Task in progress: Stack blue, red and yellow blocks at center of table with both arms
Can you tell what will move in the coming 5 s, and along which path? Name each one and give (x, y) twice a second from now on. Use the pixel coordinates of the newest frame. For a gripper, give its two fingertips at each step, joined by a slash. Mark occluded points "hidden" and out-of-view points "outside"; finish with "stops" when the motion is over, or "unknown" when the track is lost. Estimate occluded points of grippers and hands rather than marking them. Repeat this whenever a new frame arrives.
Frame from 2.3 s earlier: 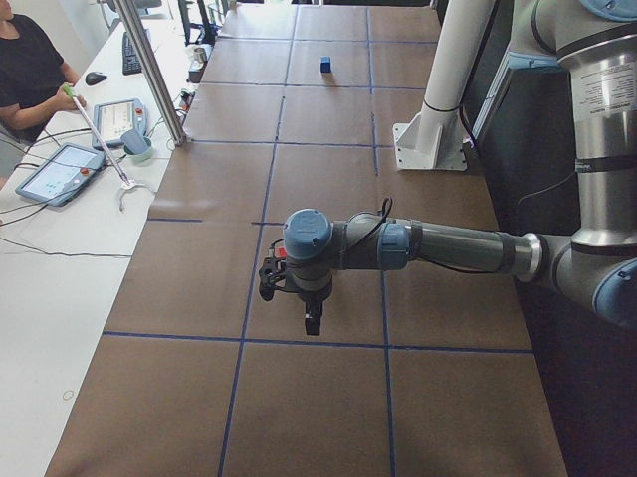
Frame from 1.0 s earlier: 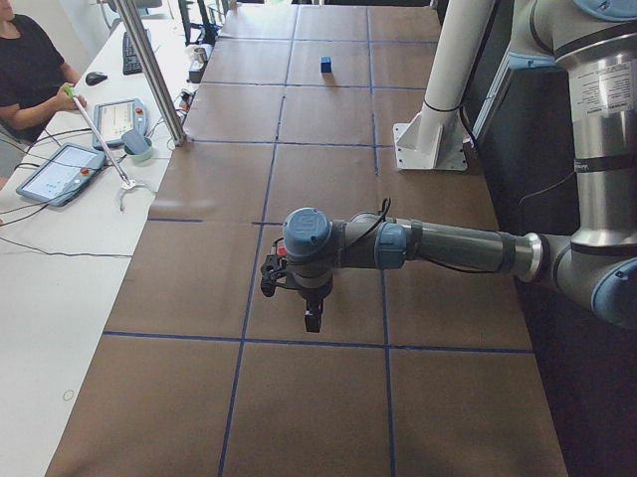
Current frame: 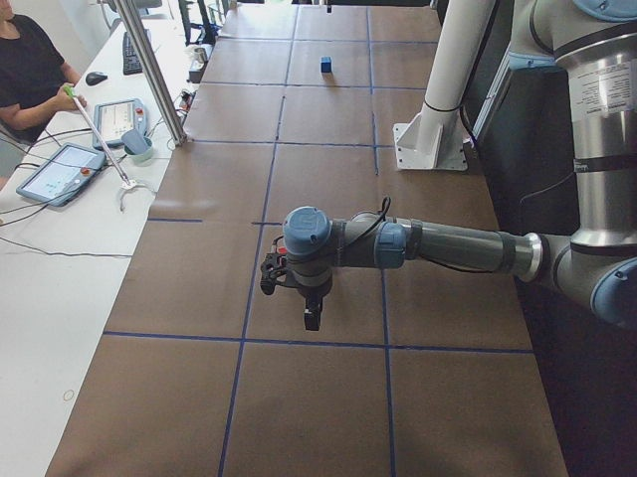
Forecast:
blue block: (325, 65) (325, 65) (325, 65) (324, 66) (320, 71) (316, 76) (315, 92) (315, 115) (316, 137) stops
robot's right gripper: (330, 14)/(328, 6) (328, 39)/(327, 32) (328, 57)/(327, 49) (327, 65)/(325, 56) (328, 70)/(326, 62) (319, 76)/(318, 71) (315, 109)/(316, 103) (312, 137)/(315, 130) (316, 144)/(319, 137) (317, 146)/(319, 138) (314, 143)/(316, 130)

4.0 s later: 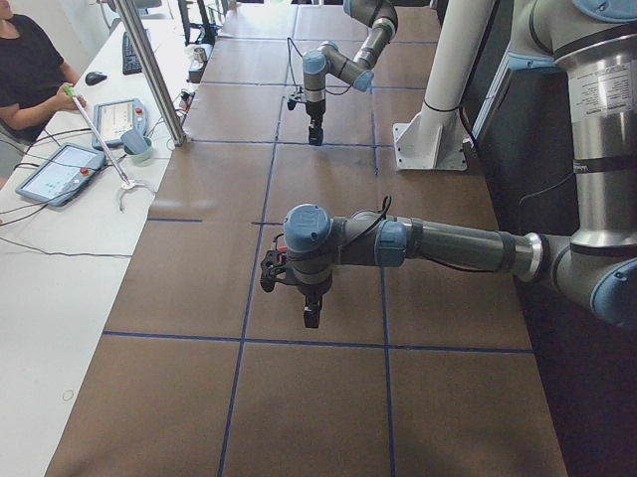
red block: (288, 257) hidden hidden hidden hidden (288, 257) (288, 257) (288, 257) (288, 257) (282, 247) (278, 216)
robot's left gripper: (316, 322)/(320, 287) (316, 322)/(320, 287) (316, 322)/(320, 287) (309, 307)/(315, 275) (299, 283)/(300, 255) (291, 268)/(288, 243) (289, 263)/(286, 240) (287, 268)/(284, 245) (293, 267)/(289, 245) (292, 259)/(290, 246) (279, 216)/(279, 203)
robot's right gripper: (316, 144)/(319, 137) (317, 146)/(319, 138) (314, 143)/(316, 130) (302, 109)/(305, 99) (310, 78)/(311, 70) (314, 71)/(314, 63) stops

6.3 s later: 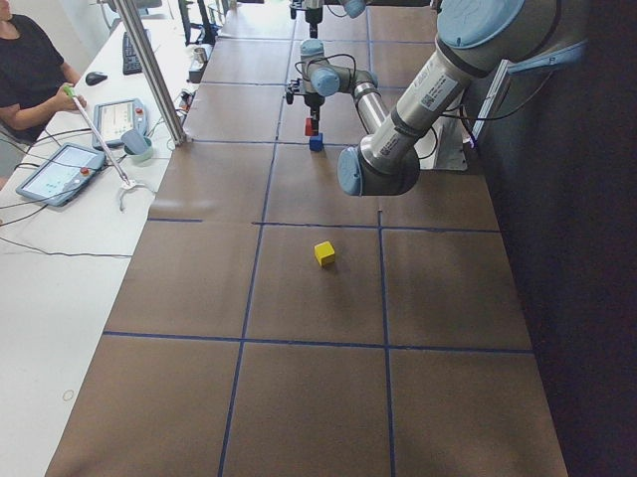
robot's left gripper: (317, 135)/(317, 126) (318, 136)/(318, 127) (320, 136)/(320, 128) (321, 138)/(321, 129) (321, 138)/(322, 129) (322, 137)/(322, 129) (322, 138)/(322, 129) (322, 138)/(323, 130) (320, 133)/(321, 118) (312, 125)/(314, 109) (324, 163)/(330, 145)

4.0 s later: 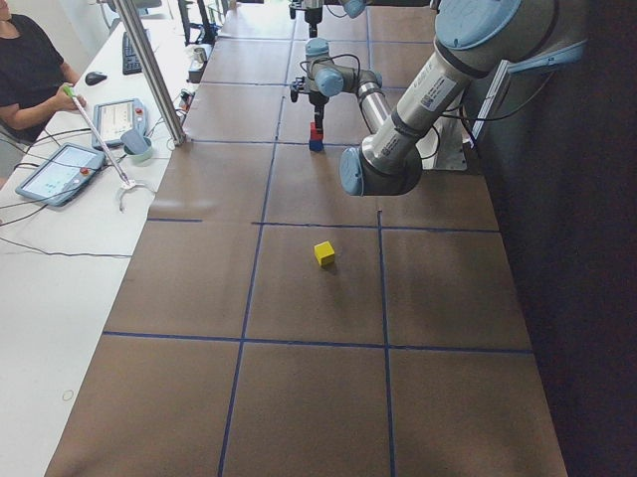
yellow block: (324, 253) (324, 253) (324, 253) (324, 253) (324, 253) (324, 253) (324, 253) (324, 253) (321, 226) (318, 199) (316, 169)
robot's left gripper: (320, 133)/(321, 118) (312, 125)/(314, 109) (324, 163)/(330, 145) (335, 210)/(336, 190) (337, 235)/(331, 214) (334, 254)/(326, 231) (332, 261)/(324, 239) (330, 266)/(322, 245) (329, 268)/(321, 248) (327, 241)/(322, 228) (316, 169)/(313, 157)

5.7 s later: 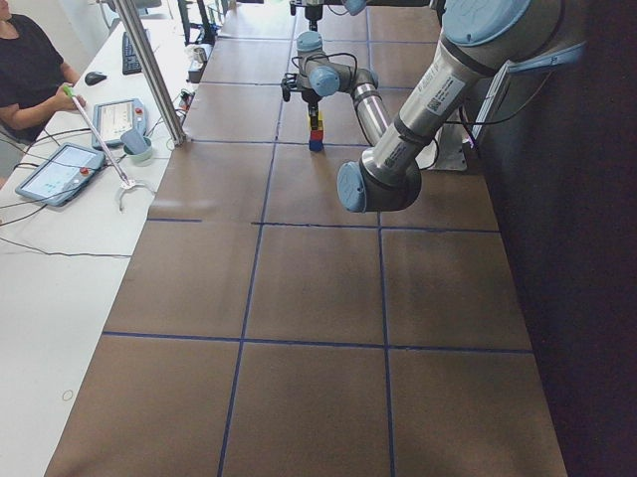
robot's left gripper: (315, 130)/(314, 120) (315, 126)/(315, 117) (317, 127)/(316, 119) (318, 127)/(317, 118) (317, 127)/(317, 118) (317, 127)/(316, 118) (316, 127)/(315, 116) (313, 122)/(313, 105) (313, 154)/(319, 135) (299, 216)/(313, 195) (294, 280)/(310, 251)
robot's right gripper: (314, 52)/(313, 43) (314, 52)/(313, 43) (314, 52)/(313, 43) (314, 52)/(313, 43) (314, 52)/(313, 43) (314, 52)/(313, 43) (314, 53)/(313, 43) (313, 50)/(312, 41) (309, 35)/(307, 25) (312, 9)/(308, 0) outside

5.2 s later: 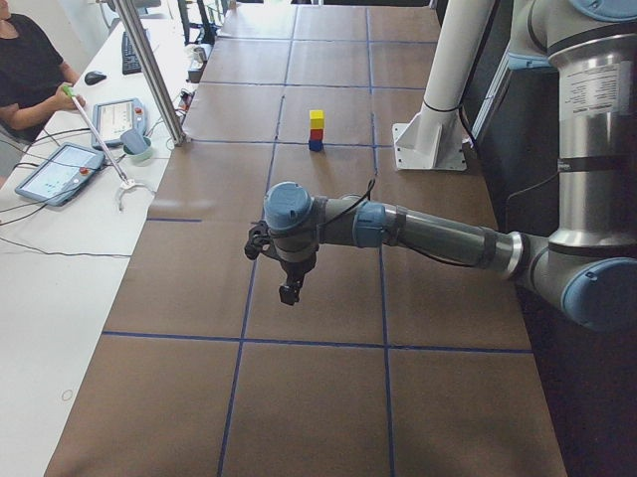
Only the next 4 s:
robot's left gripper: (297, 298)/(311, 267) (298, 326)/(308, 291) (300, 336)/(306, 301) stops

